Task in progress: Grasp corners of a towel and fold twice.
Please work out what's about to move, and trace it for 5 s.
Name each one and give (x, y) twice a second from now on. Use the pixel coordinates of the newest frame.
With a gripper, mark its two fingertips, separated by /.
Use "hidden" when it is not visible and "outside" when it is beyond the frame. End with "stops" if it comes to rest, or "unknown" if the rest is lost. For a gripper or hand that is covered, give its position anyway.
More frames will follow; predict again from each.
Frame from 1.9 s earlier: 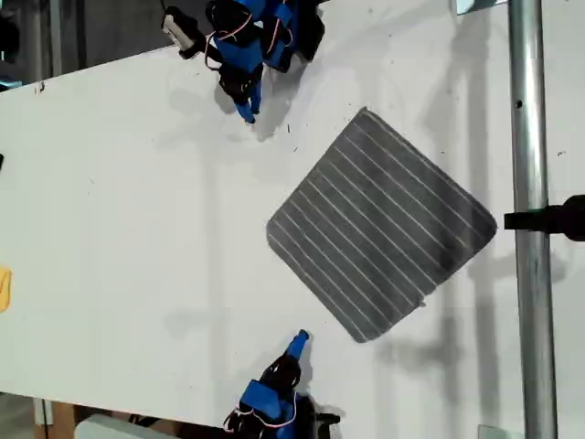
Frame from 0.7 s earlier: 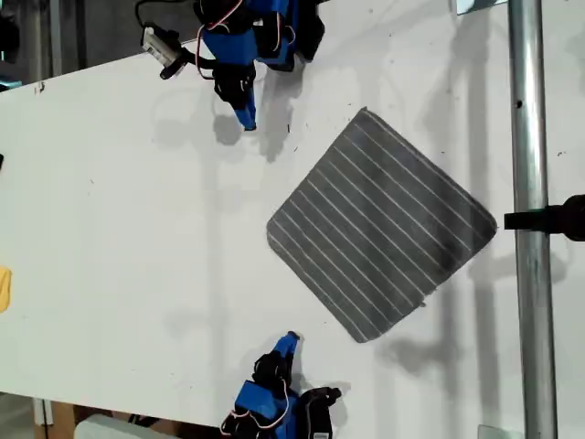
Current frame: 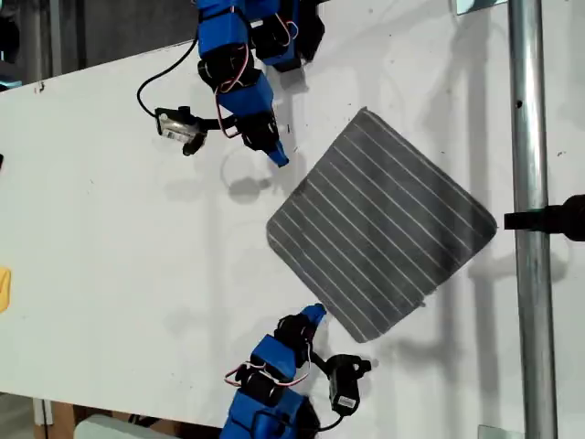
gray striped towel: (376, 225) (376, 225) (376, 225) (377, 223) (377, 227) (343, 241) (302, 237) (296, 234) stops
robot's left gripper: (319, 302)/(319, 302) (366, 287)/(366, 287) (394, 272)/(394, 272) (406, 259)/(406, 259) (395, 275)/(395, 275) (348, 294)/(348, 294) (290, 299)/(290, 299) (267, 300)/(267, 300) (286, 297)/(286, 297) (323, 292)/(320, 303) (335, 285)/(327, 300)
robot's right gripper: (279, 163)/(279, 163) (290, 187)/(290, 187) (314, 198)/(314, 198) (325, 198)/(324, 198) (320, 201)/(319, 201) (301, 200)/(301, 199) (268, 200)/(268, 199) (257, 199)/(257, 199) (251, 177)/(251, 177) (271, 140)/(260, 120) (277, 124)/(261, 99)

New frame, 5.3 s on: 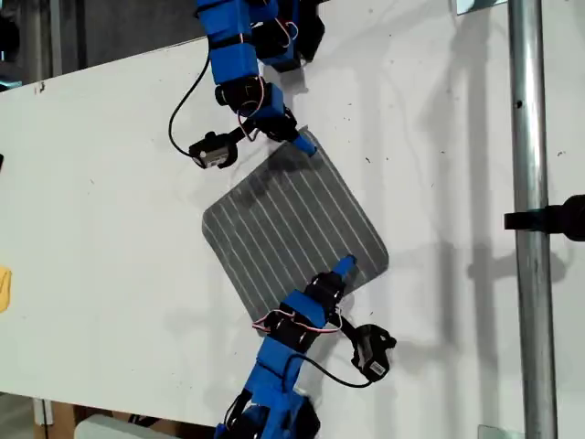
gray striped towel: (292, 232) (292, 233) (290, 233) (290, 233) (291, 232) (288, 236) (285, 243) (284, 248) (285, 255) (284, 257) (294, 256)
robot's left gripper: (346, 272)/(337, 288) (350, 264)/(343, 279) (350, 264)/(343, 279) (359, 250)/(350, 265) (362, 253)/(355, 267) (352, 275)/(345, 295) (353, 280)/(346, 300) (356, 280)/(351, 296) (346, 299)/(341, 317) (354, 290)/(354, 291) (362, 285)/(361, 286)
robot's right gripper: (291, 129)/(276, 107) (297, 133)/(284, 115) (299, 144)/(298, 144) (299, 145)/(299, 144) (299, 145)/(299, 144) (299, 145)/(299, 144) (298, 158)/(298, 157) (303, 173)/(303, 173) (303, 172)/(302, 172) (302, 171)/(302, 170) (300, 167)/(300, 167)

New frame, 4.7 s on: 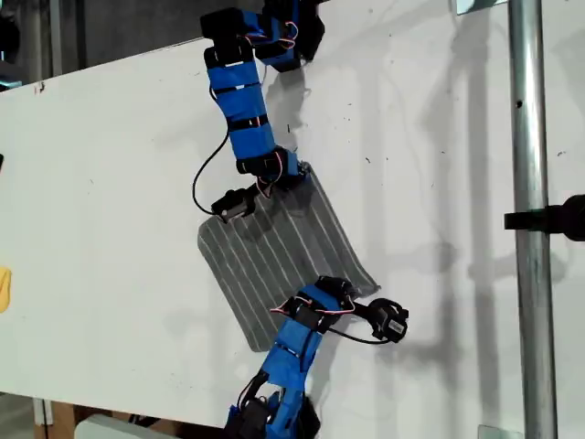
gray striped towel: (283, 257) (299, 256) (287, 263) (272, 270) (270, 272) (272, 272) (272, 271) (271, 269) (270, 266) (270, 257) (271, 248)
robot's left gripper: (358, 286)/(358, 287) (367, 283)/(367, 284) (340, 302)/(340, 303) (285, 331)/(285, 332) (285, 331)/(285, 331) (302, 330)/(301, 345) (295, 364)/(297, 385) (306, 377)/(307, 386) (331, 383)/(331, 383) (334, 373)/(334, 373) (336, 368)/(336, 368)
robot's right gripper: (302, 170)/(302, 169) (300, 163)/(299, 163) (273, 184)/(272, 184) (221, 220)/(221, 220) (243, 211)/(242, 211) (251, 206)/(247, 198) (243, 190)/(233, 171) (227, 138)/(221, 112) (226, 137)/(223, 111) (233, 195)/(222, 174) (247, 221)/(241, 212)

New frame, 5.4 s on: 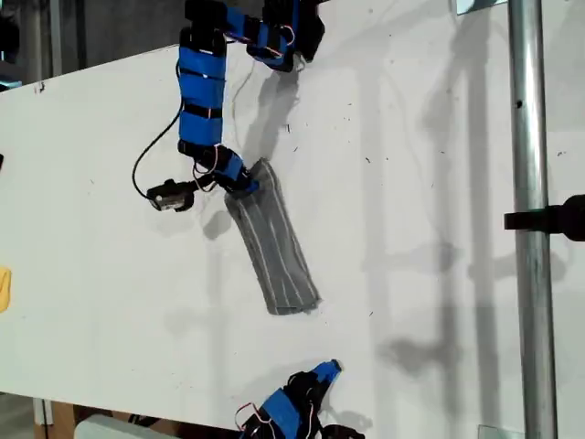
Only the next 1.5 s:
gray striped towel: (271, 241) (271, 228) (270, 215) (270, 205)
robot's left gripper: (335, 363)/(335, 363) (334, 361)/(334, 361) (333, 359)/(333, 360) (327, 354)/(327, 354)
robot's right gripper: (251, 185)/(251, 184) (247, 126)/(247, 125) (265, 214)/(263, 206) (217, 176)/(218, 165)

